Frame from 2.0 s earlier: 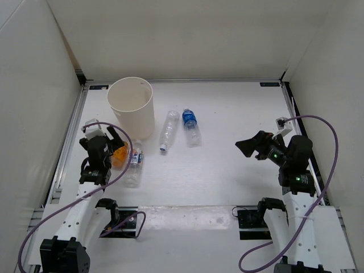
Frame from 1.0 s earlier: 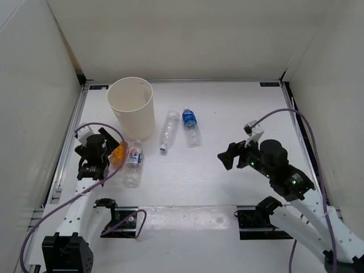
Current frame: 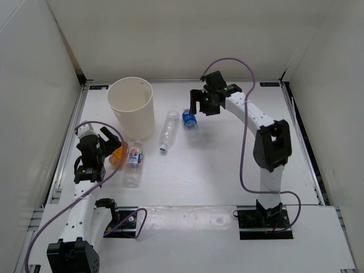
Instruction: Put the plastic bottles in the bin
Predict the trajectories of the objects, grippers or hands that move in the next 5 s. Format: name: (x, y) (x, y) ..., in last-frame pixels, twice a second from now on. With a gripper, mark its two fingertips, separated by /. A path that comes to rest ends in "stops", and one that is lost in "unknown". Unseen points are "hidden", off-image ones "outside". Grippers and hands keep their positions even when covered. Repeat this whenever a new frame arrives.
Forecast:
blue-labelled bottle: (191, 127) (194, 127) (198, 126) (202, 100) (152, 78) (128, 82) (135, 105) (131, 113) stops
robot's left gripper: (100, 147)/(116, 137) (101, 147)/(116, 137) (101, 147)/(116, 137) (100, 149)/(114, 139) (98, 149)/(113, 138) (98, 149)/(113, 138) (99, 149)/(114, 138) (99, 150)/(114, 139) (101, 159)/(116, 149) (99, 162)/(114, 151) (99, 164)/(114, 152)
robot's right gripper: (190, 114)/(205, 114) (188, 119)/(203, 118) (193, 126)/(204, 125) (194, 103)/(206, 103) (142, 82)/(156, 76) (116, 81)/(129, 74) (118, 78)/(136, 69) (204, 68)/(224, 70) (176, 116)/(192, 121) (166, 113)/(180, 121) (170, 119)/(180, 126)

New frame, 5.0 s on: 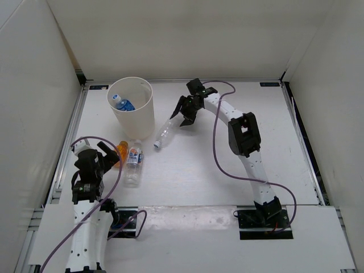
clear unlabelled bottle: (168, 131) (169, 132) (173, 134) (180, 136) (190, 135) (180, 104) (151, 79) (131, 77) hidden (139, 104) (138, 104)
robot's right gripper: (171, 119)/(179, 125) (169, 121)/(181, 129) (173, 123)/(185, 128) (176, 126)/(186, 129) (188, 128)/(198, 131) (182, 84)/(193, 87) (139, 64)/(153, 64) (123, 73)/(137, 69) (121, 82)/(140, 72) (210, 86)/(235, 84) (245, 138)/(268, 138)

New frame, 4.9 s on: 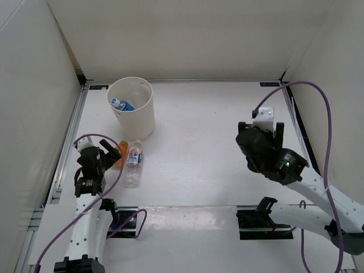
small orange bottle: (119, 155) (119, 155) (119, 155) (120, 154) (120, 153) (120, 153) (117, 155) (114, 149) (111, 137) (107, 107) (122, 84)
robot's left gripper: (101, 161)/(116, 150) (101, 158)/(117, 149) (105, 150)/(122, 144) (112, 152)/(128, 147) (114, 153)/(127, 148) (115, 152)/(127, 147) (110, 153)/(123, 148) (107, 150)/(120, 144) (104, 138)/(117, 131) (98, 107)/(113, 100) (115, 80)/(130, 75)
robot's right gripper: (249, 131)/(273, 132) (240, 152)/(263, 151) (237, 157)/(260, 152) (242, 156)/(263, 153) stops

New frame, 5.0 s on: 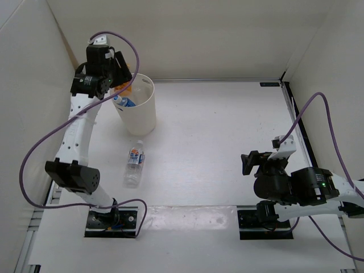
small orange bottle: (122, 83) (133, 93) hidden hidden hidden hidden hidden hidden hidden hidden hidden
clear bottle with orange and blue label: (135, 164) (135, 164) (135, 164) (135, 164) (135, 164) (135, 164) (138, 163) (139, 163) (133, 154) (117, 115) (111, 79)
robot's left gripper: (115, 80)/(130, 75) (123, 86)/(141, 81) (94, 91)/(115, 82) (106, 146)/(125, 141) (126, 156)/(144, 155) (128, 159)/(146, 158) (132, 163)/(150, 160) (135, 164)/(150, 161) (130, 156)/(143, 153) (111, 127)/(126, 124) (104, 77)/(121, 73)

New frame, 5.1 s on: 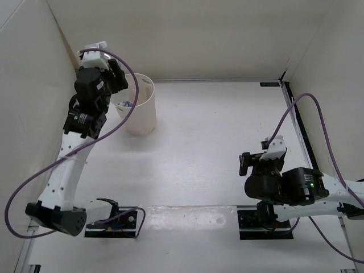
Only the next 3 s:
clear bottle with orange and blue label: (111, 74) (122, 74) (138, 90) (141, 95) stops
robot's left gripper: (105, 74)/(122, 71) (117, 73)/(133, 70) (119, 76)/(136, 74) (119, 78)/(137, 75) (111, 98)/(131, 94) (117, 143)/(134, 140) (112, 152)/(129, 149)

